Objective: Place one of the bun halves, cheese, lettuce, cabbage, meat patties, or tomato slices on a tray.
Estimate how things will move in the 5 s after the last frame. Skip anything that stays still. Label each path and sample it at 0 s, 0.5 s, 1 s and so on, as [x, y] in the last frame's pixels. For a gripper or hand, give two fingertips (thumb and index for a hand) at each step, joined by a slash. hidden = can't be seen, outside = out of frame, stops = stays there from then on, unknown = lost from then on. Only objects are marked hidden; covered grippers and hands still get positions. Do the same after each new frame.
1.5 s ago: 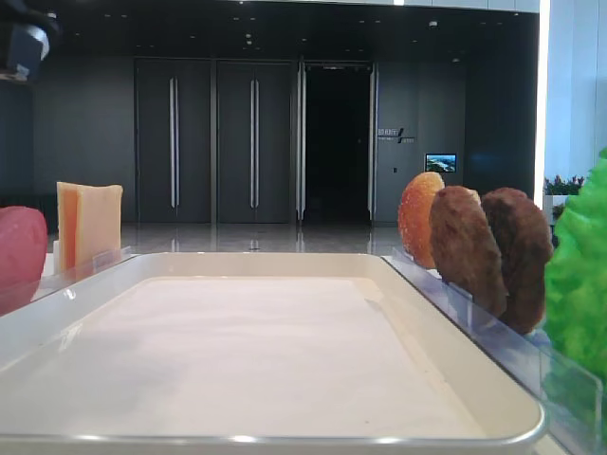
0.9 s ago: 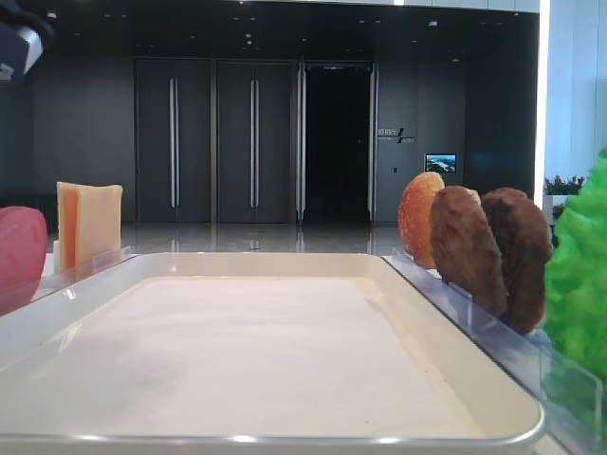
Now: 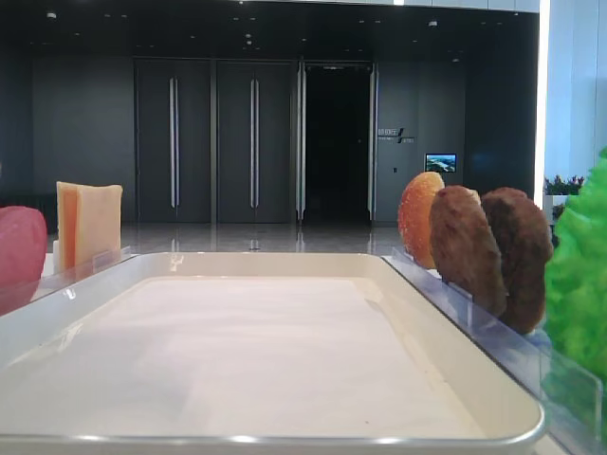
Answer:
flat bottom bun half: hidden [5, 176] [106, 208] [199, 251] [244, 291] [255, 302] [238, 326] [217, 353] [198, 378] stops
black robot gripper: outside outside outside [148, 208]/[198, 195] [193, 250]/[239, 233] [203, 263]/[248, 244] [165, 268]/[239, 241] [122, 272]/[228, 237] [79, 269]/[214, 228] [41, 195]/[167, 173] [52, 177]/[172, 158]
human hand: outside [504, 156]/[508, 160] [516, 162]/[520, 166] outside outside outside outside outside outside outside outside

